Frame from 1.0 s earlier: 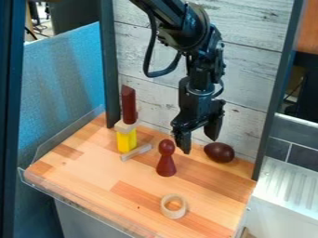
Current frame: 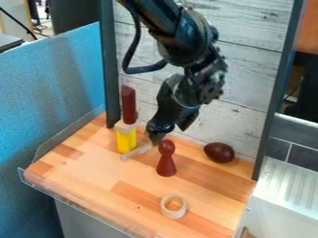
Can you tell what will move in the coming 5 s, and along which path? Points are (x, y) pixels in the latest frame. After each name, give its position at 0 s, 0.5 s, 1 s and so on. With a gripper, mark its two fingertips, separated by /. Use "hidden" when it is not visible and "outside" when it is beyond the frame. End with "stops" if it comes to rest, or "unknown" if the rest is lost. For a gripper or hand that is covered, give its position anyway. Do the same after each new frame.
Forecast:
dark red wooden block: (129, 104) (129, 104) (129, 104) (129, 104) (129, 104) (129, 104) (129, 104) (128, 106) (136, 105) (156, 115) (177, 136)
robot gripper: (155, 145)/(182, 130) (141, 131)/(165, 119) (136, 120)/(155, 109) (133, 114)/(151, 104) (129, 113)/(146, 103) (125, 112)/(142, 102) (120, 111)/(138, 101) (118, 112)/(132, 104) (123, 110)/(133, 103) (142, 119)/(150, 111) (162, 140)/(168, 132)

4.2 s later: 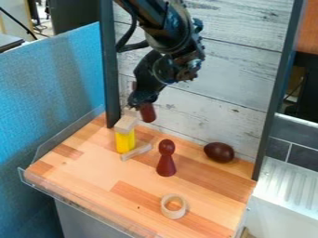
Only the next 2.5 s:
dark red wooden block: (143, 102) (164, 123) (185, 144) (206, 166) (213, 173) (214, 175)
robot gripper: (129, 106)/(139, 99) (150, 127)/(157, 120) (171, 148)/(176, 140) (192, 170)/(195, 160) (196, 177)/(200, 166) (196, 179)/(196, 167)

